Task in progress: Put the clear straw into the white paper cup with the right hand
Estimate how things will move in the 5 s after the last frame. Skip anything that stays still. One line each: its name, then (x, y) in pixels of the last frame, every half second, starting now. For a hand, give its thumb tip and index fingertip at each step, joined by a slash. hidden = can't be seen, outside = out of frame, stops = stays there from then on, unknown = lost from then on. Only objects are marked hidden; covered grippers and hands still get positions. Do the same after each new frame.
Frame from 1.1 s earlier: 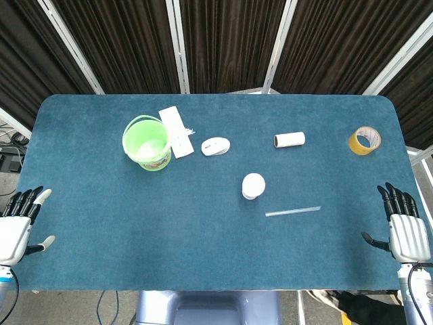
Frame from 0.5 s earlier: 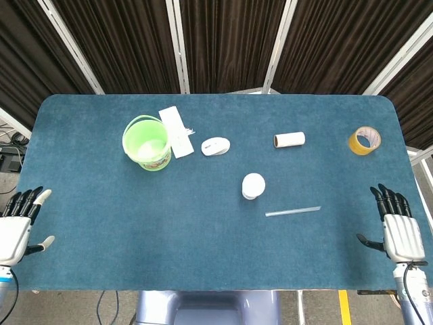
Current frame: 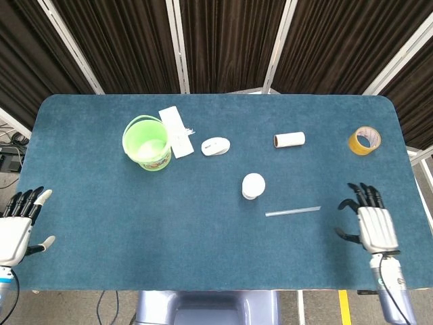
clear straw: (293, 211) (293, 211) (293, 211) (293, 211) (293, 211) (293, 212) (290, 212) (291, 200) (296, 177) (279, 166) (265, 164)
right hand: (336, 229)/(339, 208) (308, 227)/(309, 215) (306, 222)/(307, 212) (298, 218)/(299, 208) (292, 217)/(293, 208) (290, 216)/(291, 208) (287, 215)/(288, 208) (288, 202)/(290, 196) (293, 178)/(297, 174) (276, 167)/(281, 164) (262, 165)/(267, 163)

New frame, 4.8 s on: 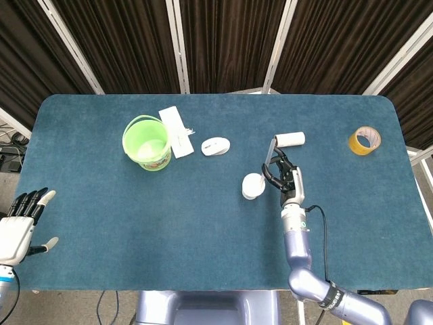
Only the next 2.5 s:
clear straw: (267, 163) (262, 165) (259, 168) (256, 169) stops
right hand: (263, 165)/(269, 162) (259, 167)/(264, 165) (256, 168)/(261, 165) (255, 169)/(261, 167) (275, 174)/(285, 159) (296, 179)/(309, 151)

